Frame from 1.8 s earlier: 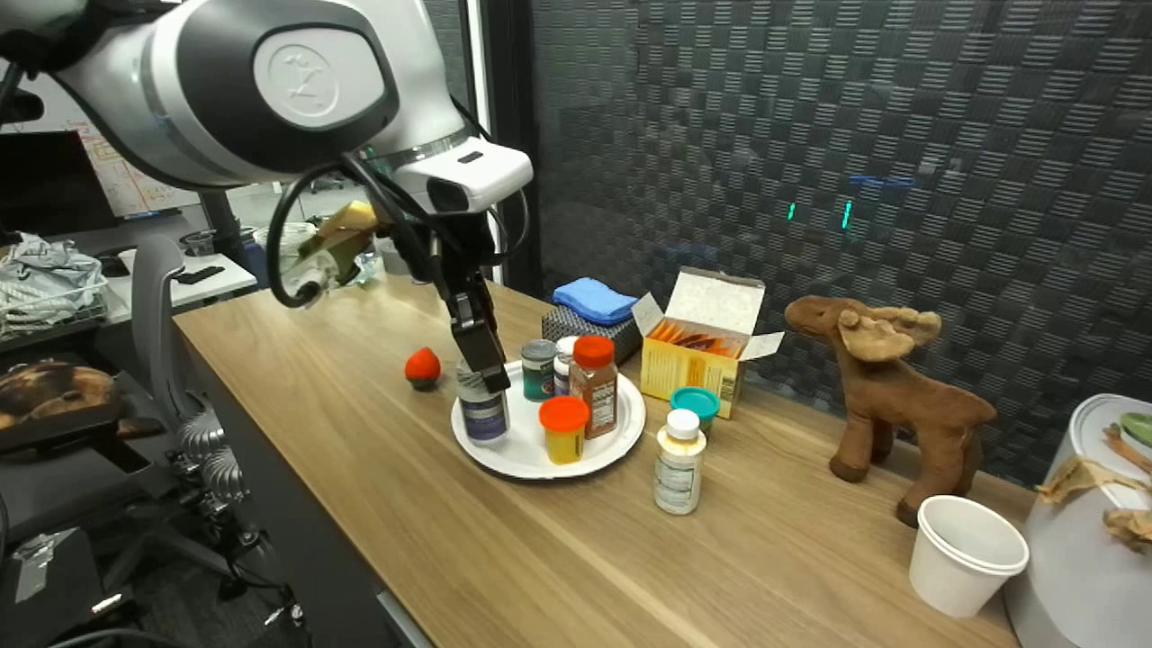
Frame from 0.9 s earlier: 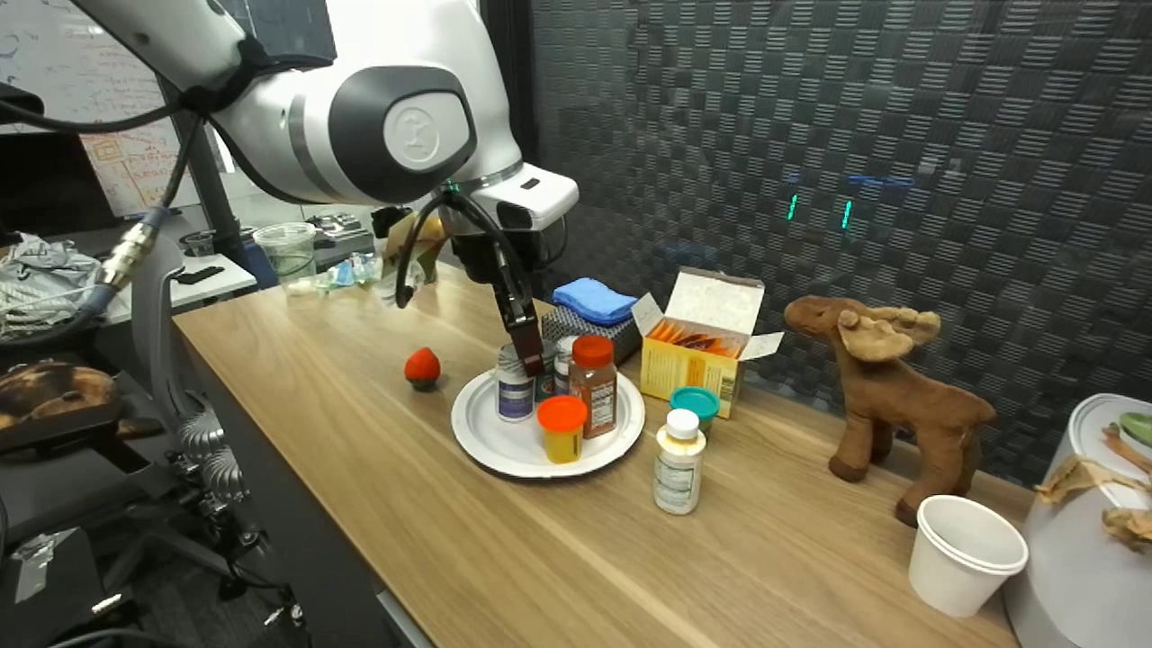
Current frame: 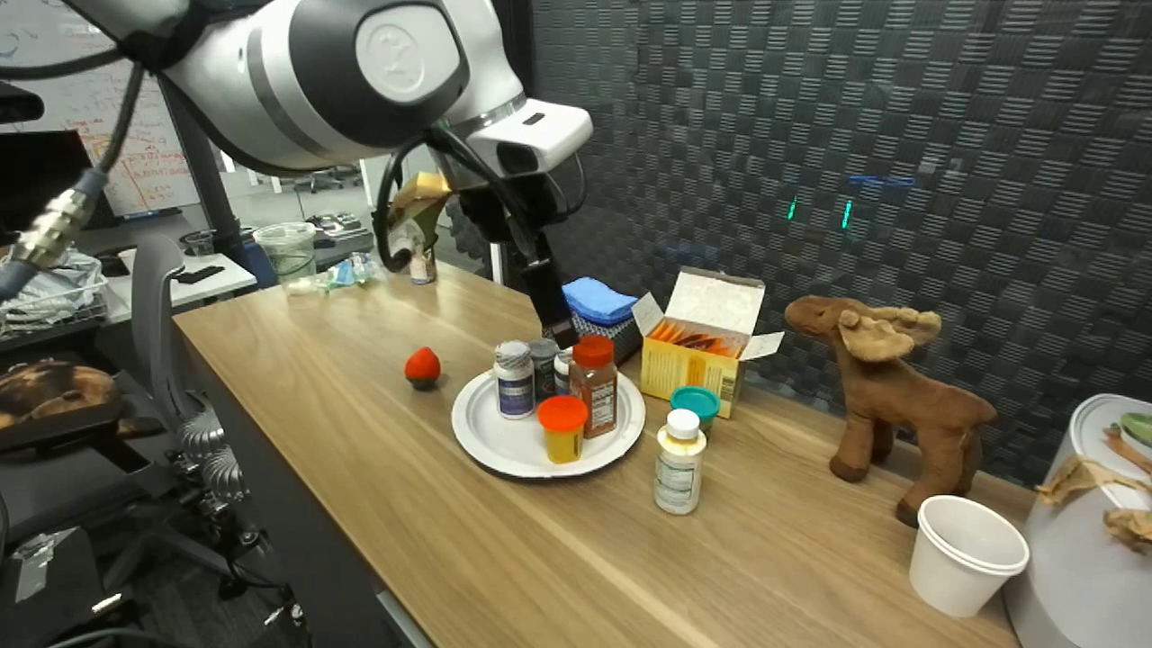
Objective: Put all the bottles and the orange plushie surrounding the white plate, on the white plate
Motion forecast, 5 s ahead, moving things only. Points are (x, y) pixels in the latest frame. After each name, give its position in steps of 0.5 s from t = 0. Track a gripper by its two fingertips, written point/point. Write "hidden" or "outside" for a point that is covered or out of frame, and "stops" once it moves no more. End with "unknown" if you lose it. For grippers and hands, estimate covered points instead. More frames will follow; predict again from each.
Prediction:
white pill bottle with pale label: (679, 463) (679, 463) (679, 463) (679, 463) (679, 463) (679, 463) (651, 419) (561, 367) (532, 368) (520, 383) (511, 396)
gripper: (570, 343)/(554, 301) (601, 369)/(588, 317) (632, 407)/(619, 351) (682, 424)/(667, 368) (686, 449)/(679, 397) (694, 442)/(691, 421) (672, 403)/(671, 385) (566, 326)/(571, 315) (500, 321)/(506, 311) (487, 350)/(491, 338) (515, 370)/(517, 356)

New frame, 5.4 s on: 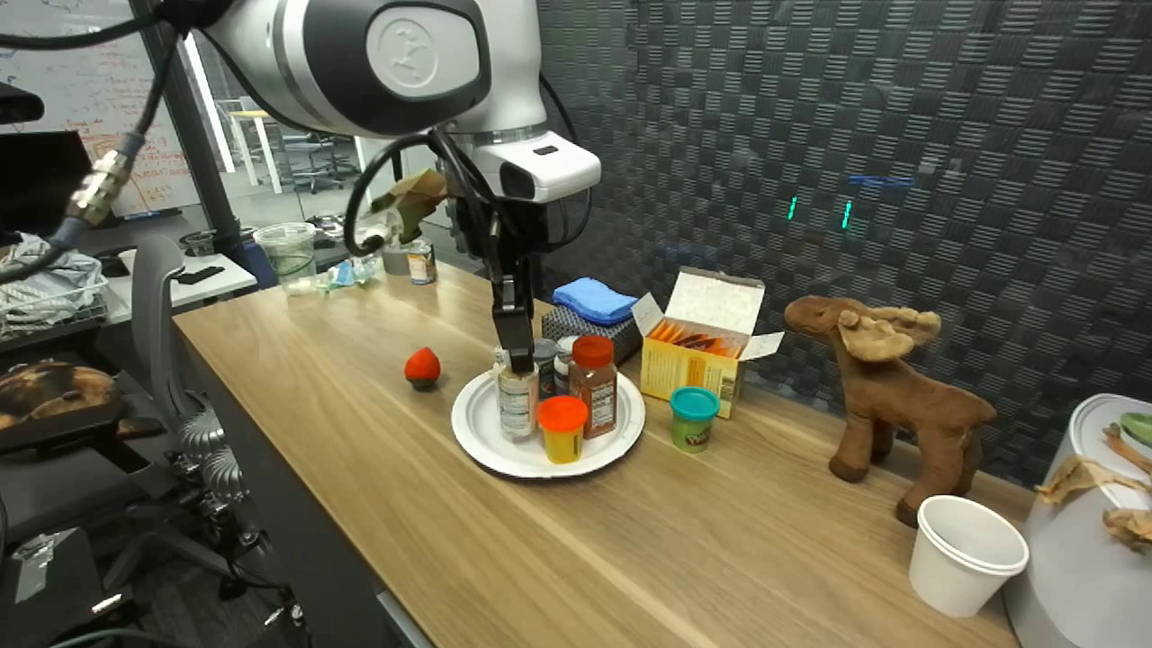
green tub with teal lid: (693, 418) (693, 418) (693, 418) (693, 418) (693, 418) (693, 418) (693, 418) (693, 418) (691, 418) (690, 413) (601, 431)
gripper: (525, 371)/(525, 355) (546, 362)/(544, 347) (551, 372)/(547, 352) (556, 321)/(542, 283) (641, 307)/(621, 267) (738, 367)/(702, 314) (738, 407)/(704, 350) (707, 430)/(677, 374) (715, 435)/(691, 393) (731, 431)/(713, 399) (632, 438)/(623, 401)

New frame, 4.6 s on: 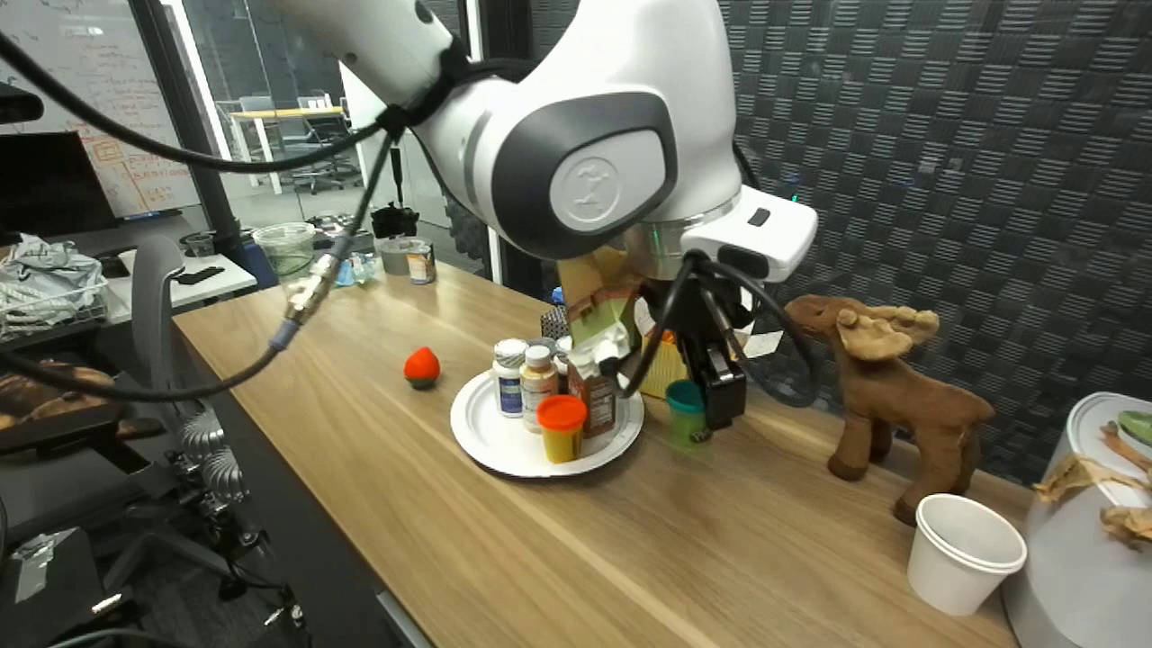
green tub with teal lid: (689, 412) (580, 434) (477, 445) (470, 431) (493, 429) (512, 427) stops
gripper: (721, 428)/(703, 395) (608, 445)/(602, 406) (501, 454)/(500, 417) (491, 436)/(487, 402) (513, 420)/(508, 388) (538, 438)/(530, 405) (532, 449)/(513, 393) (529, 423)/(503, 365) (376, 401)/(377, 354) (359, 376)/(355, 340) (414, 387)/(398, 357)

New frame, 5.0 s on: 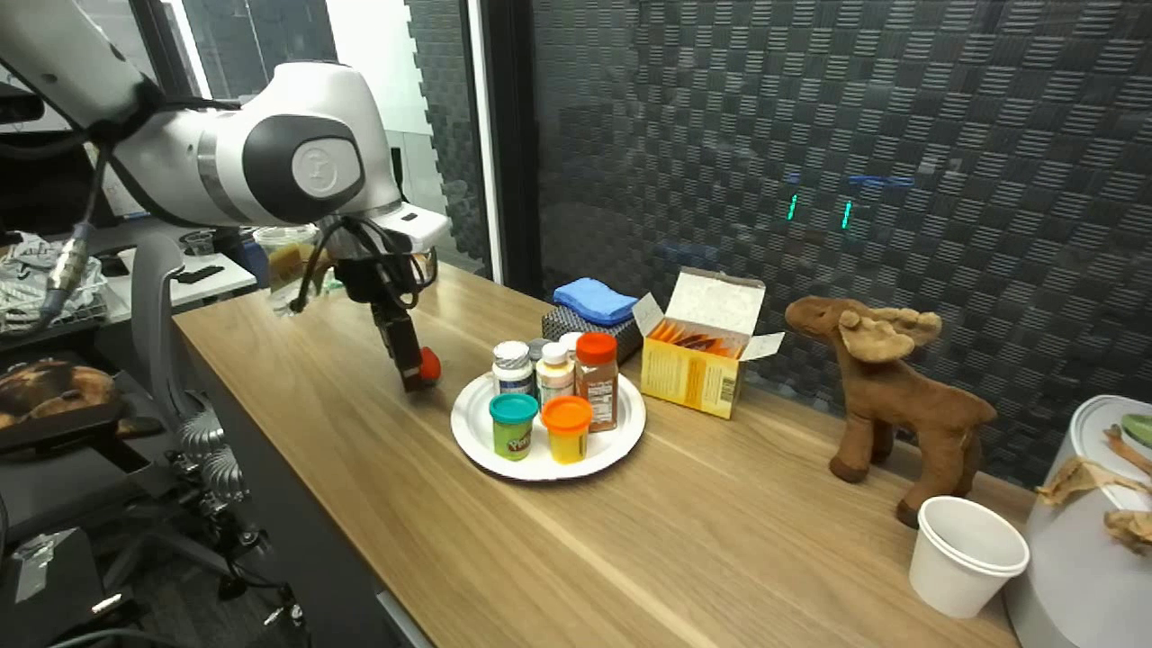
orange-red strawberry plushie: (423, 369) (423, 369) (423, 369) (422, 369) (421, 369) (428, 362) (439, 337) (449, 363) (472, 383) (485, 400) (490, 411)
gripper: (414, 387)/(398, 357) (439, 382)/(419, 351) (434, 383)/(412, 350) (433, 387)/(410, 354) (426, 384)/(412, 365) (431, 381)/(417, 362) (441, 352)/(430, 331) (445, 382)/(439, 357) (468, 405)/(465, 378) (485, 422)/(482, 393) (481, 426)/(477, 376)

